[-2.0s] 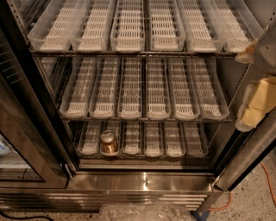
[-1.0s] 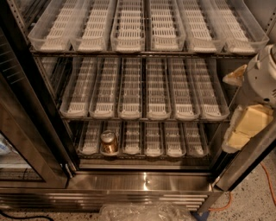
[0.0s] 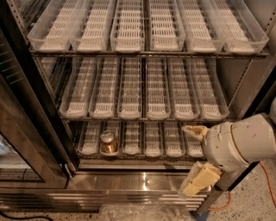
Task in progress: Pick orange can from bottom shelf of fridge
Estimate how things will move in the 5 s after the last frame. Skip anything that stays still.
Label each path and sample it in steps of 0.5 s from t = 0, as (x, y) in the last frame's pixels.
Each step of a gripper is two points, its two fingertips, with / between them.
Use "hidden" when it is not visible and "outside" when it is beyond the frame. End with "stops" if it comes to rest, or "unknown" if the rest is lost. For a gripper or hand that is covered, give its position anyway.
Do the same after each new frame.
robot gripper with yellow fingers: (182, 128)/(182, 196) (182, 129)/(177, 195) (180, 130)/(165, 191) (171, 126)/(151, 180) (168, 124)/(147, 177) (166, 127)/(144, 174) (163, 133)/(142, 177) (161, 138)/(140, 181) (160, 143)/(138, 185) (154, 143)/(127, 182) (153, 143)/(123, 181)

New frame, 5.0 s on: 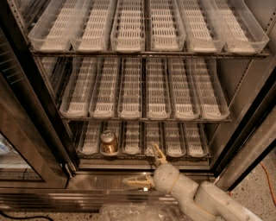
robot gripper with yellow fingers: (153, 143)/(123, 181) (148, 143)/(117, 178) (143, 143)/(110, 177) (138, 144)/(104, 177) (132, 145)/(98, 177) (129, 146)/(100, 174) (119, 148)/(104, 164) (116, 151)/(107, 161) (119, 148)/(103, 164) (121, 145)/(101, 166) (118, 145)/(105, 157)

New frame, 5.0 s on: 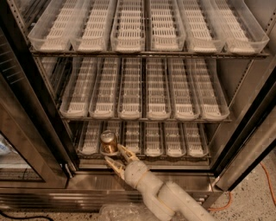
orange can: (109, 142) (109, 142) (109, 142) (109, 142) (108, 141) (107, 141) (107, 141) (107, 141) (110, 141) (109, 148) (116, 153)
robot gripper with yellow fingers: (118, 145)/(105, 157) (122, 140)/(103, 156) (120, 136)/(102, 153) (116, 134)/(100, 151) (114, 132)/(96, 149) (113, 130)/(94, 148) (112, 131)/(95, 147) (111, 131)/(96, 146) (113, 130)/(97, 146) (110, 136)/(97, 154) (115, 140)/(104, 161)

